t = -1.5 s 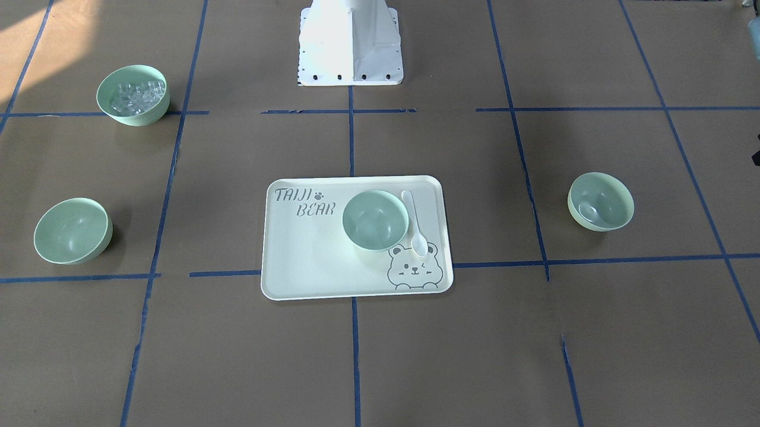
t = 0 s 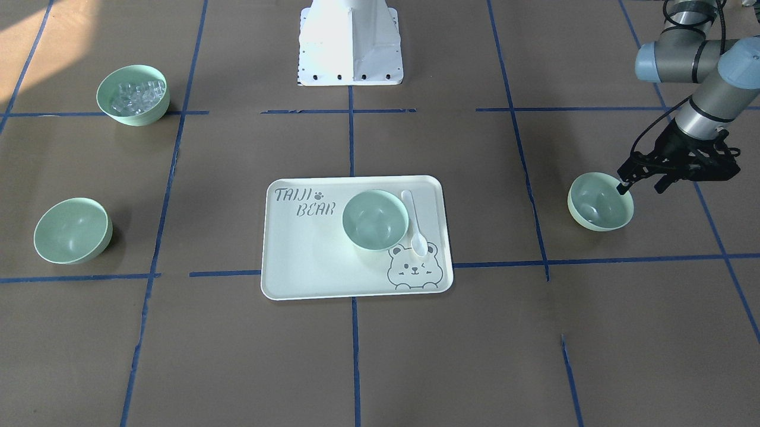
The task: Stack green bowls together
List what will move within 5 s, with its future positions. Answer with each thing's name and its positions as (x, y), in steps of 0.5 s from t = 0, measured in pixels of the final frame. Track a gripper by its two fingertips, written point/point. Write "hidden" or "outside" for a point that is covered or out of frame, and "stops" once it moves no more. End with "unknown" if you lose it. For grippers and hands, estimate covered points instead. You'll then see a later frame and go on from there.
green bowl: (601, 202) (601, 202) (598, 202) (593, 191) (579, 184) (559, 190) (541, 197) (490, 205) (424, 204) (399, 206) (381, 208)
robot's left gripper: (656, 192)/(620, 193) (641, 199)/(610, 200) (624, 208)/(615, 208) (614, 196)/(612, 196) (604, 186)/(602, 186) (582, 193)/(580, 193) (565, 197)/(563, 198) (518, 200)/(516, 201) (450, 199)/(448, 199) (404, 199)/(403, 200) (401, 200)/(399, 201)
robot's right gripper: outside outside outside outside (41, 206)/outside (62, 224)/(19, 225) (69, 232)/(35, 233) (62, 229)/(59, 230) stops

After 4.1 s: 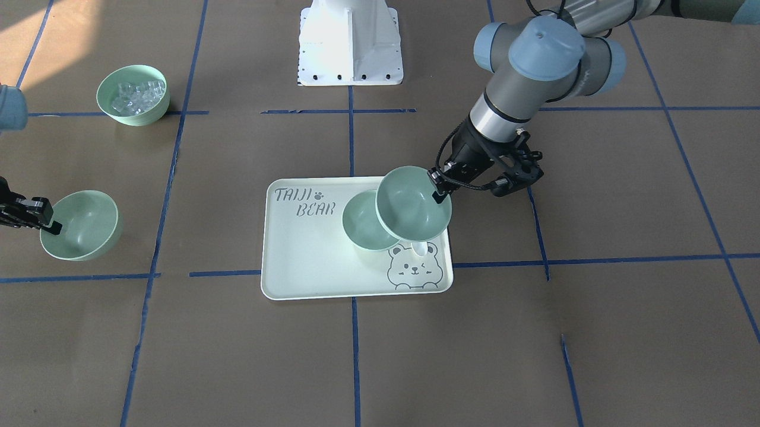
green bowl: (413, 204) (396, 206) (378, 208) (376, 211) stops
green bowl: (81, 225) (82, 225) (84, 224) (86, 225) (89, 226) (99, 227) (175, 223) (265, 212) (347, 202) (357, 204) (367, 206)
robot's left gripper: (440, 199)/(438, 200) (402, 199)/(400, 200) (401, 201)/(399, 201) (402, 201)/(400, 202) (411, 201)/(396, 207) (431, 200)/(396, 213) (468, 198)/(428, 209) (536, 206)/(492, 213) (609, 215)/(561, 219) (655, 217)/(605, 219) (660, 217)/(610, 219)
robot's right gripper: (60, 230)/(58, 231) (60, 232)/(58, 232) (64, 229)/(62, 229) (65, 230)/(63, 230) (66, 230)/(64, 230) (76, 231)/(74, 232) (152, 227)/(151, 228) (247, 217)/(244, 217) (319, 203)/(317, 203) (338, 201)/(336, 201) (342, 205)/(340, 205)

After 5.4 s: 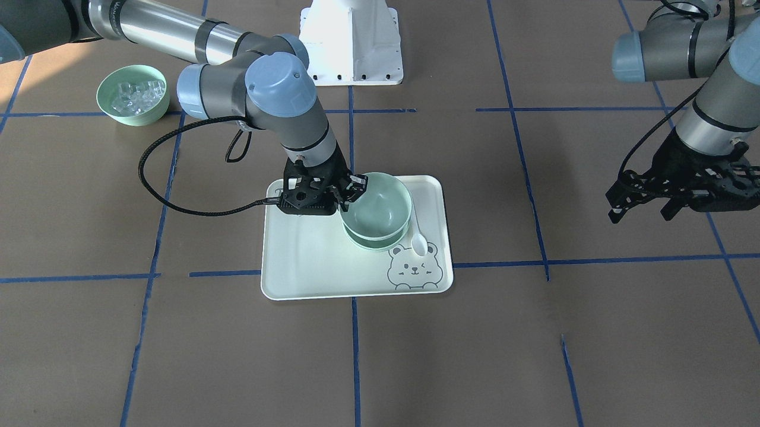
robot's left gripper: (662, 218)/(613, 220) (662, 218)/(613, 219) (672, 216)/(624, 218) (721, 204)/(672, 201) outside/(731, 186) outside outside stops
robot's right gripper: (345, 208)/(342, 208) (356, 208)/(332, 207) (346, 208)/(302, 205) (256, 211)/(208, 212) (111, 216)/(57, 224) outside outside outside outside outside outside

